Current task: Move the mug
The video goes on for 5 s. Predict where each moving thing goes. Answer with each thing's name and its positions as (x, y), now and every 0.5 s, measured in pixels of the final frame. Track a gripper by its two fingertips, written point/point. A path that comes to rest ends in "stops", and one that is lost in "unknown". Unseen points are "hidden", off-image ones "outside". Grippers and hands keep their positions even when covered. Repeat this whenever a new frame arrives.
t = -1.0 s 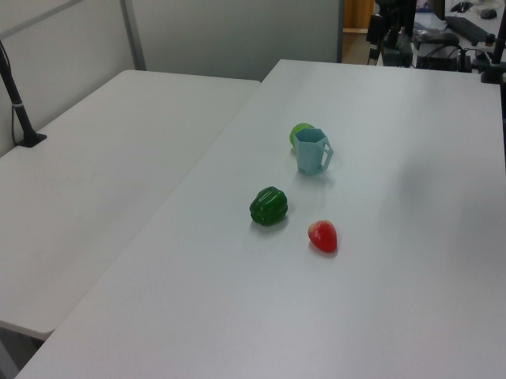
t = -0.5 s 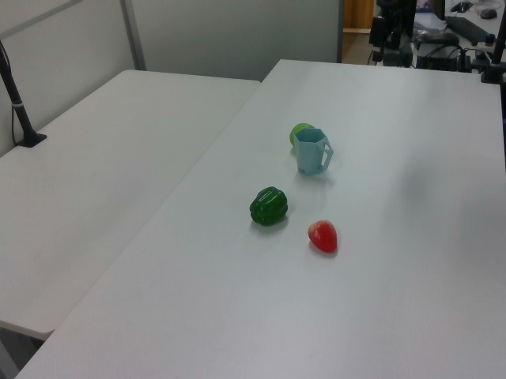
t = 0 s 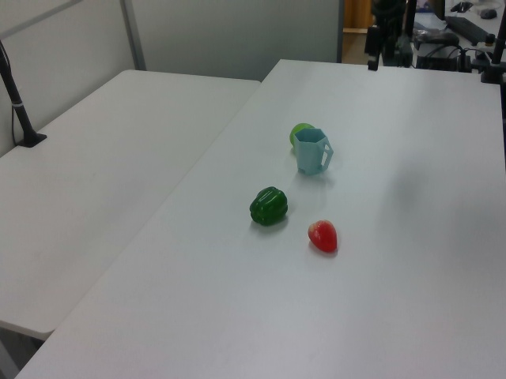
light blue hexagonal mug: (312, 151) (312, 151) (312, 151) (312, 151) (312, 151) (312, 151) (312, 151) (312, 148) (328, 137) (354, 134) (374, 141)
gripper: (388, 62)/(373, 73) (369, 94)/(349, 106) (357, 117)/(334, 129) (344, 139)/(324, 152) (343, 153)/(327, 165) (335, 155)/(321, 165) (331, 158)/(324, 163) (331, 158)/(324, 162) (346, 144)/(340, 149) (377, 131)/(372, 136) (399, 148)/(395, 154)

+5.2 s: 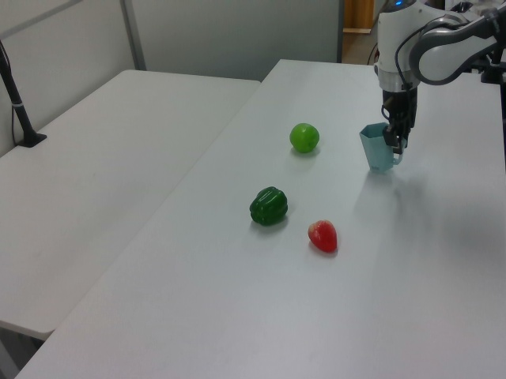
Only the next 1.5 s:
light blue hexagonal mug: (379, 147) (387, 149) (391, 151) (391, 151)
gripper: (403, 150)/(399, 155) (411, 152)/(406, 157) (417, 146)/(405, 162) (413, 95)/(397, 111)

